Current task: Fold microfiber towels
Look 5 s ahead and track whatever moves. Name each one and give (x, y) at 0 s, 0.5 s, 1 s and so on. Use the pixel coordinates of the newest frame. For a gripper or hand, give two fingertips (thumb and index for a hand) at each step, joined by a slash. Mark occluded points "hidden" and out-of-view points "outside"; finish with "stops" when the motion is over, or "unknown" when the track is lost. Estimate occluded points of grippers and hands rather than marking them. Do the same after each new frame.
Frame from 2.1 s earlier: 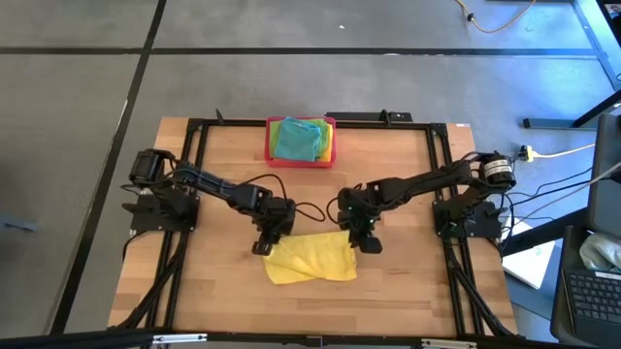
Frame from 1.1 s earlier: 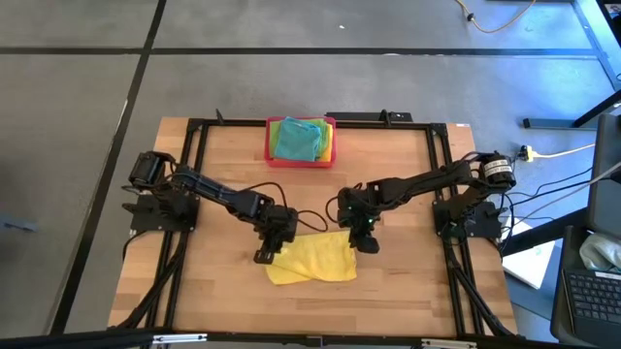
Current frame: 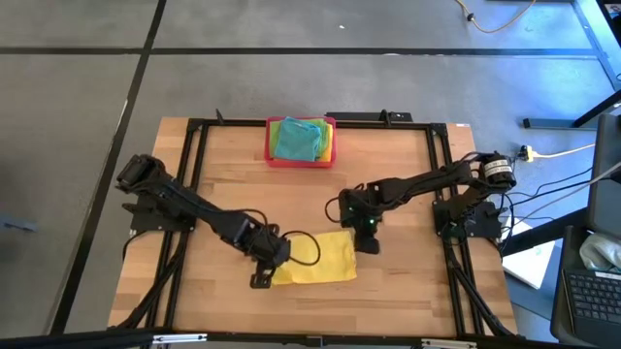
yellow microfiber towel: (311, 258) (310, 258) (308, 257) (305, 253) (301, 250) (299, 245) (299, 237) (300, 228) (299, 230) (298, 237) (297, 240)
robot's left gripper: (278, 265)/(278, 265) (281, 256)/(281, 256) (285, 234)/(285, 234) (287, 219)/(287, 219) (283, 216)/(283, 216) (283, 214)/(283, 214) (276, 216)/(276, 216) (268, 191)/(268, 191) (269, 206)/(269, 206) (256, 232)/(256, 232) (257, 242)/(257, 242)
robot's right gripper: (356, 251)/(355, 246) (363, 274)/(358, 266) (315, 258)/(315, 245) (325, 261)/(326, 249) (331, 265)/(331, 255) (332, 270)/(335, 258) (341, 249)/(341, 249) (340, 194)/(340, 192) (334, 198)/(334, 196) (334, 240)/(333, 239) (335, 257)/(334, 253)

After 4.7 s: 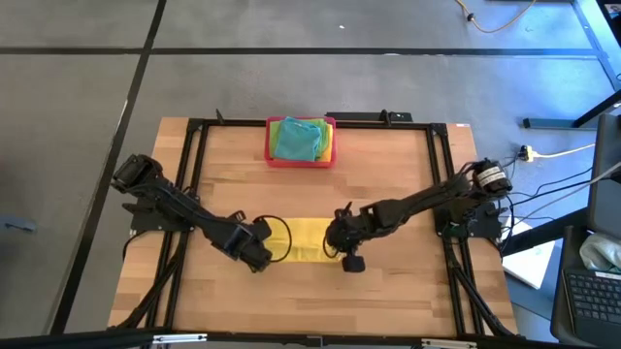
yellow microfiber towel: (298, 239) (297, 240) (297, 240) (297, 240) (297, 240) (299, 244) (302, 250) stops
robot's left gripper: (257, 240)/(257, 240) (256, 245)/(256, 246) (240, 229)/(243, 234) (266, 215)/(269, 219) (264, 206)/(266, 210) (277, 203)/(279, 207) (283, 204)/(284, 208) (290, 217)/(293, 220) (298, 236)/(301, 238) (301, 233)/(305, 236) (300, 228)/(304, 232)
robot's right gripper: (334, 247)/(334, 247) (334, 260)/(333, 251) (332, 231)/(332, 220) (341, 222)/(342, 215) (336, 221)/(336, 213) (334, 226)/(335, 218) (343, 252)/(345, 249) (355, 274)/(353, 272) (349, 255)/(343, 249) (358, 263)/(349, 258) (356, 266)/(347, 262)

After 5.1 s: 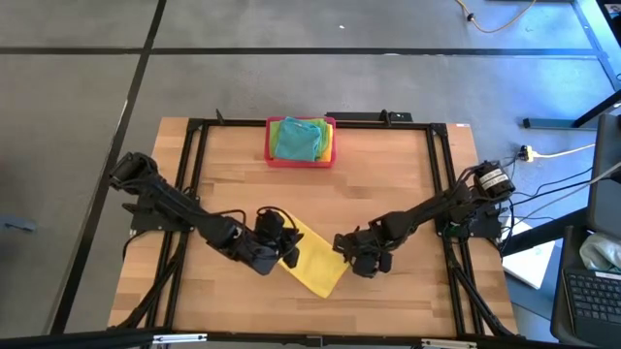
yellow microfiber towel: (305, 253) (306, 253) (306, 256) (302, 248) (299, 236) (293, 225) (289, 216) (285, 209) (282, 208) stops
robot's left gripper: (299, 231)/(303, 234) (293, 249)/(297, 253) (289, 259)/(292, 263) (289, 257)/(293, 261) (292, 251)/(296, 254) (281, 246)/(285, 250) (279, 248)/(284, 252) (262, 194)/(268, 198) (275, 192)/(282, 197) (279, 197)/(285, 201) (275, 196)/(280, 201)
robot's right gripper: (354, 266)/(345, 262) (352, 265)/(349, 263) (337, 282)/(337, 281) (317, 250)/(317, 250) (308, 222)/(307, 221) (299, 207)/(299, 206) (291, 194)/(290, 193) (282, 189)/(282, 189) (286, 194)/(285, 193) stops

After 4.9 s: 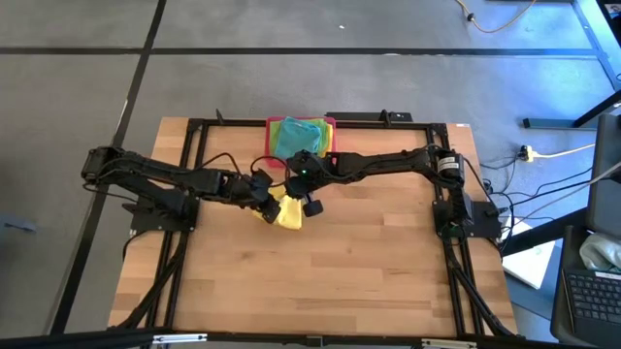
yellow microfiber towel: (278, 207) (278, 207) (278, 206) (274, 205) (270, 204) (266, 204) (261, 200) (256, 196) stops
robot's left gripper: (273, 198)/(279, 204) (277, 194)/(283, 199) (280, 192)/(286, 197) (282, 196)/(282, 197) (276, 194)/(276, 194) (262, 192)/(262, 192) (256, 184)/(256, 184) (245, 178)/(248, 179) (237, 177)/(241, 180) (246, 176)/(250, 179) (247, 167)/(250, 169)
robot's right gripper: (287, 194)/(287, 193) (287, 190)/(287, 190) (287, 190)/(286, 189) (287, 191)/(287, 190) (287, 191)/(287, 190) (296, 190)/(296, 187) (299, 195)/(299, 191) (299, 196)/(298, 192) (298, 198)/(297, 194) (284, 191)/(286, 186) (268, 197)/(271, 191)

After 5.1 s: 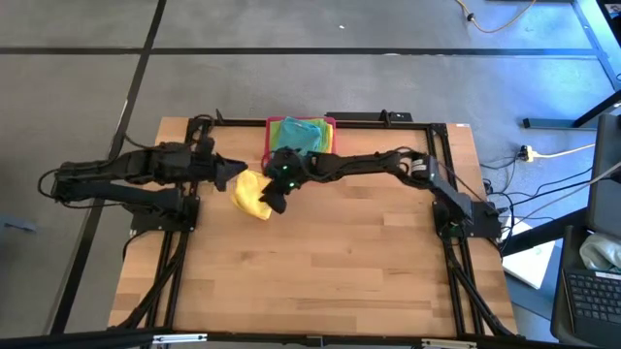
yellow microfiber towel: (255, 195) (255, 195) (268, 201) (280, 207) (294, 217) stops
robot's right gripper: (262, 200)/(265, 193) (262, 206)/(265, 198) (279, 215)/(282, 207) (299, 223)/(302, 216) (313, 228)/(315, 221) (311, 215)/(311, 207) (310, 202)/(312, 194) (300, 199)/(302, 186) (292, 205)/(294, 192) (292, 202)/(297, 191) (296, 204)/(300, 192)

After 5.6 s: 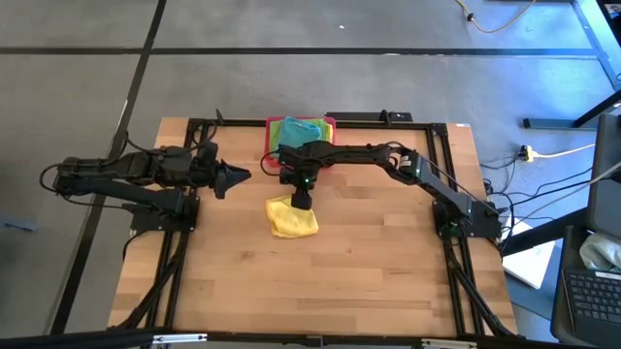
yellow microfiber towel: (291, 217) (290, 220) (290, 223) (289, 224) (289, 223) (290, 224) (285, 216) (278, 195) (284, 172) (290, 145) (294, 137)
black camera mount: hidden hidden hidden hidden hidden hidden hidden hidden hidden (302, 330) (317, 321)
human hand: outside outside outside outside outside outside outside outside outside (324, 337)/(316, 324) (336, 322)/(325, 307)
robot's left gripper: (250, 173)/(251, 175) (250, 181)/(251, 183) (254, 189)/(256, 191) (254, 191)/(256, 194) (254, 192)/(255, 195) (254, 192)/(255, 195) (253, 193)/(254, 196) (242, 183)/(243, 186) (237, 177)/(238, 180) stops
robot's right gripper: (298, 209)/(300, 197) (298, 212)/(300, 200) (299, 215)/(300, 203) (296, 215)/(297, 202) (298, 216)/(299, 203) (298, 220)/(299, 211) (296, 212)/(296, 212) (283, 186)/(283, 185) (288, 159)/(288, 158) (298, 129)/(298, 129) (305, 128)/(306, 124)

